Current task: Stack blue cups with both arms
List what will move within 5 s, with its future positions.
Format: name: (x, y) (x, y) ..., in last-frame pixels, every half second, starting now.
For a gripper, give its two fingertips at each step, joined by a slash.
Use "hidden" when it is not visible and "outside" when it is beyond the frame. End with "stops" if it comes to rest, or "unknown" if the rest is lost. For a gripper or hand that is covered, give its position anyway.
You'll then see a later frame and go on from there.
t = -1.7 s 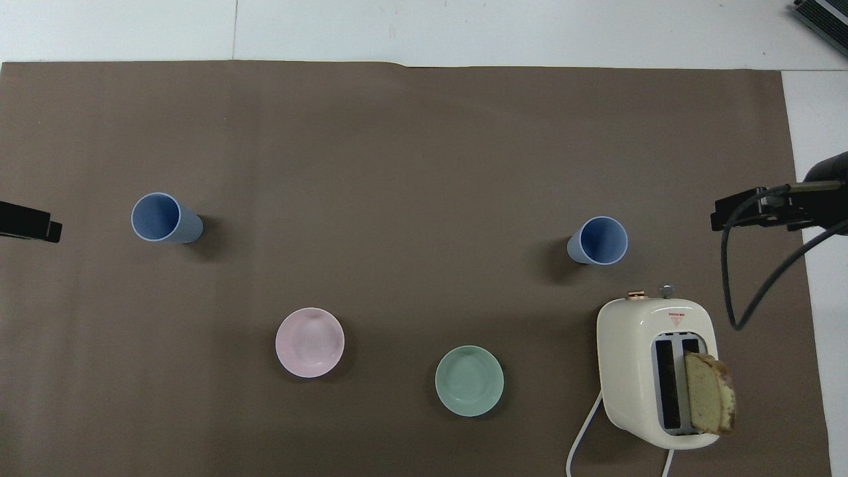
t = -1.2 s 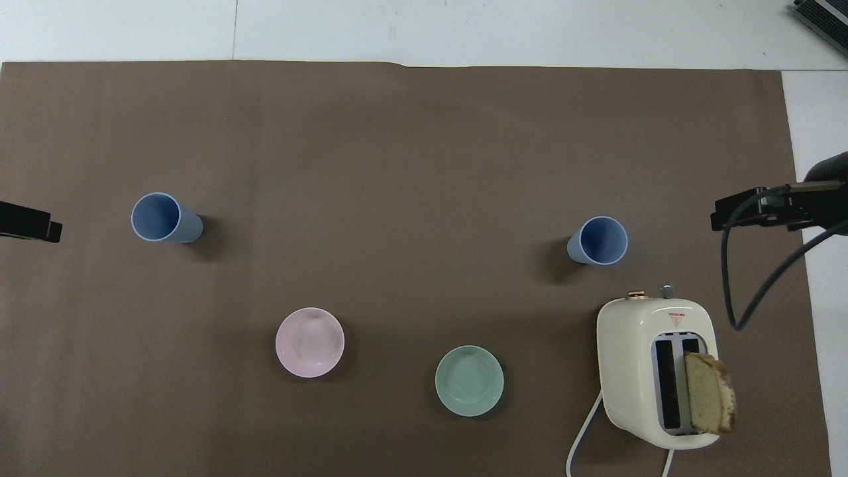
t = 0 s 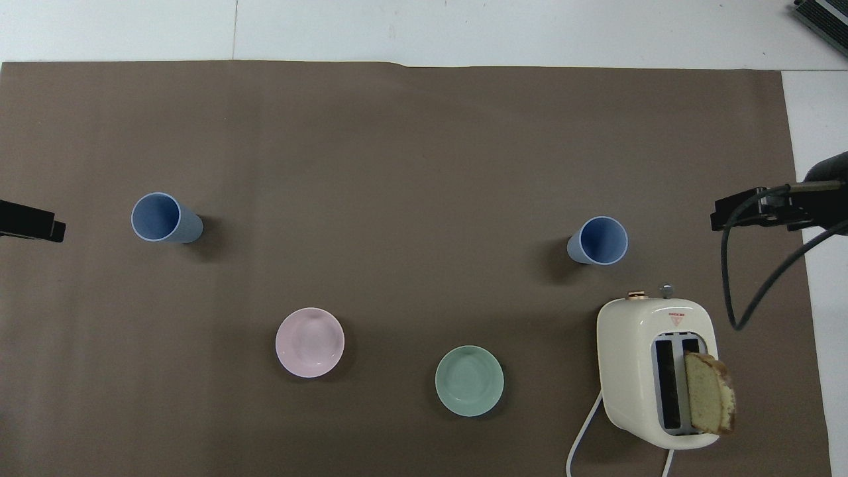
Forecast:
blue cup: (166, 219) (166, 219) (166, 219) (166, 219) (166, 219) (167, 219) (170, 218) (208, 212) (295, 223) (349, 241) (356, 246)
robot's left gripper: (53, 231)/outside (49, 220)/outside (85, 207)/(15, 201) (127, 220)/(70, 215) (152, 218)/(100, 214) (163, 218)/(118, 215) (151, 218)/(147, 218) (175, 208)/(173, 208) (280, 221)/(278, 221) (334, 241)/(332, 242) (344, 244)/(328, 246)

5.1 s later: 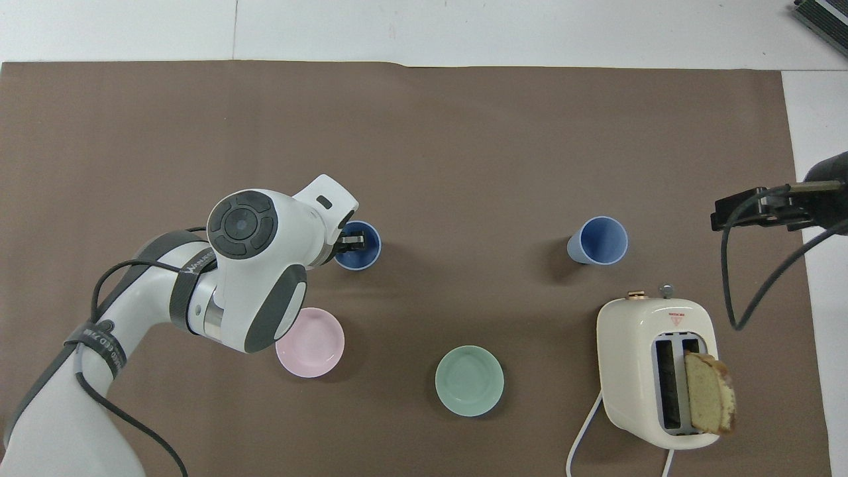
blue cup: (598, 241) (598, 241) (598, 241) (598, 241) (598, 241) (597, 240) (588, 228) (571, 206) (503, 203) (420, 222) (364, 231)
robot's left gripper: (349, 242)/(322, 245) (311, 222)/(256, 226) (174, 208)/(108, 206) (89, 205)/(14, 200) (90, 211)/(15, 206) (88, 223)/(12, 218) stops
robot's right gripper: (787, 222)/(717, 222) (757, 215)/(692, 215) (697, 221)/(642, 221) (669, 223)/(619, 223) (654, 231)/(606, 232) (628, 237)/(603, 238) (608, 232)/(606, 232) (597, 206)/(595, 206) (530, 203)/(527, 203) (449, 219)/(446, 219) (386, 230)/(383, 230)

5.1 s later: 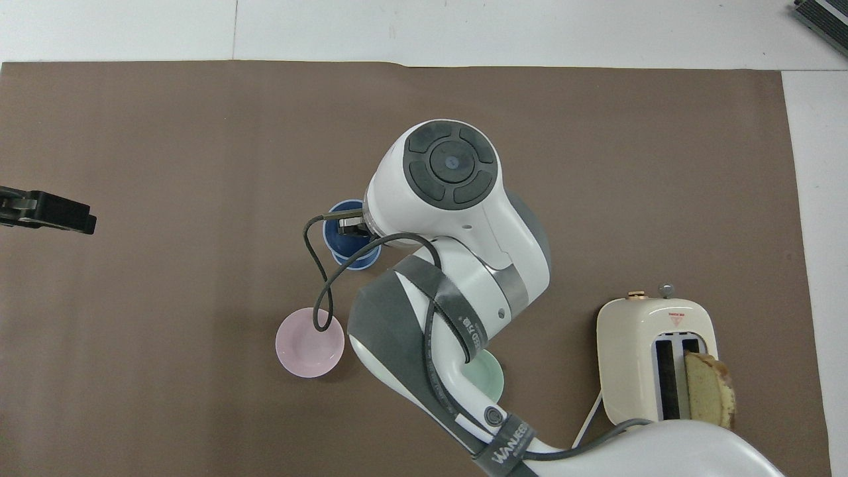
robot's right gripper: (382, 231)/(379, 231) (383, 235)/(380, 236) (384, 236)/(382, 236) (377, 232)/(374, 232) (396, 231)/(358, 234) (438, 223)/(383, 225) (543, 196)/(480, 195) (678, 177)/(607, 178) (739, 191)/(666, 193) (781, 198)/(708, 192) (787, 201)/(714, 194)

